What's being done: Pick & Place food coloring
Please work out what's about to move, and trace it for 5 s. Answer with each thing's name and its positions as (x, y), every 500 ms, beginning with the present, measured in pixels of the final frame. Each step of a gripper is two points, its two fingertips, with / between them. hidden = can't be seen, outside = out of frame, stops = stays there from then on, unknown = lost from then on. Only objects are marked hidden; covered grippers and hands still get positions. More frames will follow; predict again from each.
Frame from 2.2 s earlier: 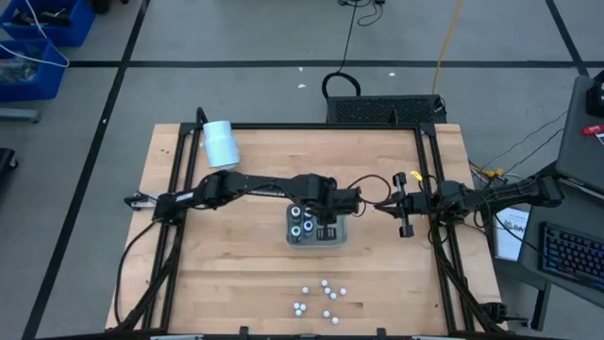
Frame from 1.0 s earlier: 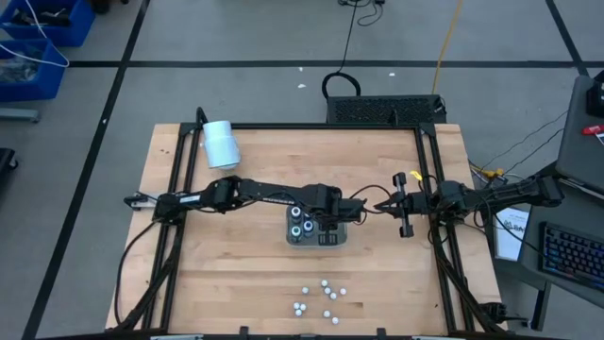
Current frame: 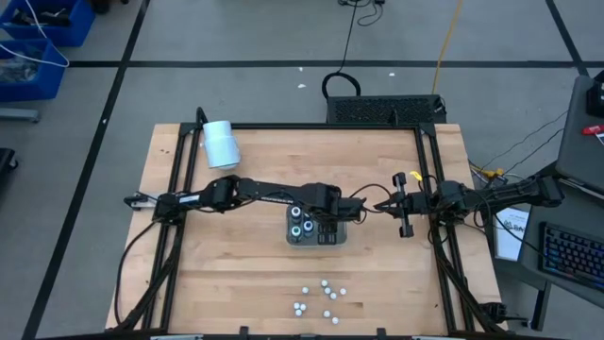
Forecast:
robot's left gripper: (329, 212)/(329, 223) (308, 214)/(308, 229) (282, 272)/(282, 273) (301, 286)/(301, 287) (308, 287)/(308, 300) (301, 281)/(303, 296) (301, 280)/(302, 295) (304, 280)/(305, 294) (305, 283)/(305, 292) (309, 291)/(308, 294) (304, 263)/(304, 269)

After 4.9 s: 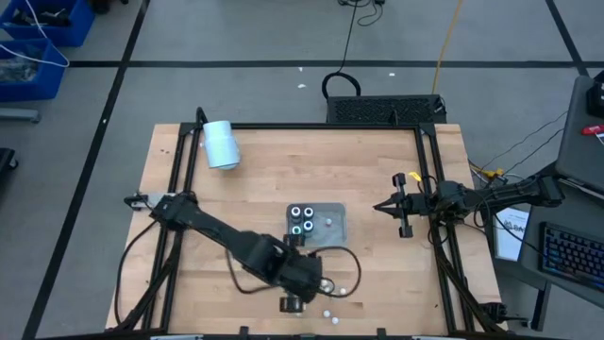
robot's left gripper: (307, 271)/(307, 276) (312, 246)/(313, 251) (327, 220)/(328, 225) (327, 225)/(327, 230) (327, 223)/(328, 227) (322, 226)/(322, 230) (323, 227)/(323, 231) (330, 223)/(330, 232) (313, 216)/(313, 222) (283, 236)/(283, 237) (258, 220)/(258, 220)

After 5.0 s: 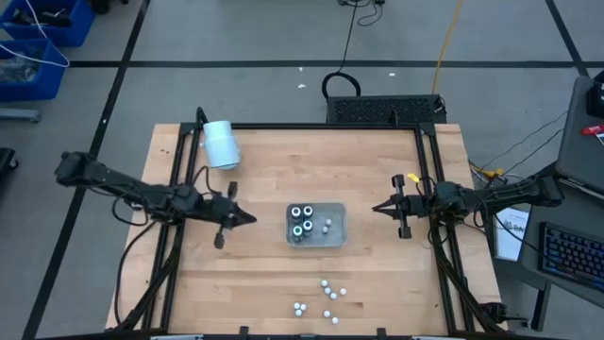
robot's left gripper: (258, 220)/(258, 220) (252, 203)/(252, 204) stops
robot's right gripper: (372, 209)/(372, 209) (371, 210)/(371, 210) (358, 214)/(358, 214) (344, 262)/(343, 259) (342, 291)/(338, 278) (342, 302)/(338, 289) (342, 301)/(339, 289) (342, 299)/(339, 291) (342, 296)/(341, 295) (342, 294)/(342, 293) (348, 301)/(344, 290)

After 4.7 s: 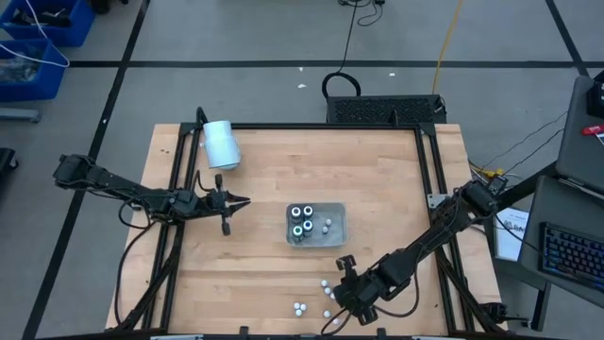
robot's right gripper: (342, 297)/(341, 294) (349, 299)/(345, 285) (352, 298)/(348, 285) (349, 296)/(348, 290) (348, 293)/(347, 290) (329, 262)/(328, 259) (325, 205)/(325, 202) (321, 211)/(321, 208) (316, 215)/(316, 212) (315, 216)/(315, 213) (315, 213)/(316, 205)

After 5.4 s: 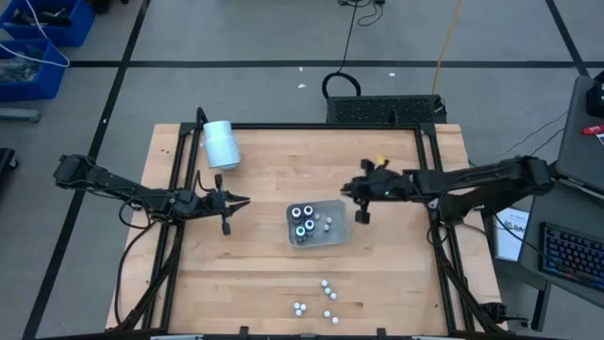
robot's right gripper: (339, 191)/(339, 190) (343, 184)/(343, 184) (335, 197)/(335, 197) (335, 201)/(335, 201) (337, 202)/(337, 202) (335, 251)/(335, 251) (333, 255)/(333, 255) (334, 251)/(334, 251) (350, 236)/(350, 236) (368, 222)/(368, 222) (370, 223)/(370, 223)

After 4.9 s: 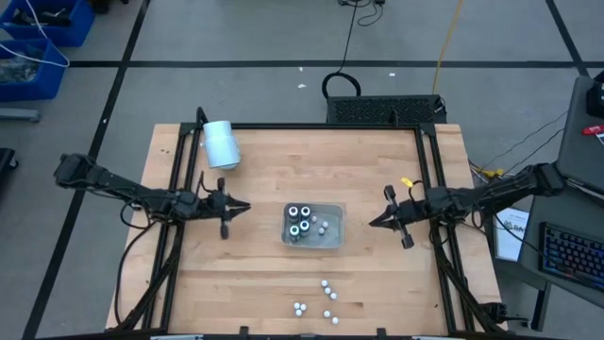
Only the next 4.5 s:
robot's left gripper: (252, 206)/(252, 208) (284, 233)/(284, 236) (327, 273)/(326, 275) (335, 277)/(331, 287) (335, 278)/(326, 291) (331, 279)/(322, 290) (330, 281)/(324, 289) (329, 283)/(326, 287) (329, 278)/(327, 282) (333, 240)/(332, 244)

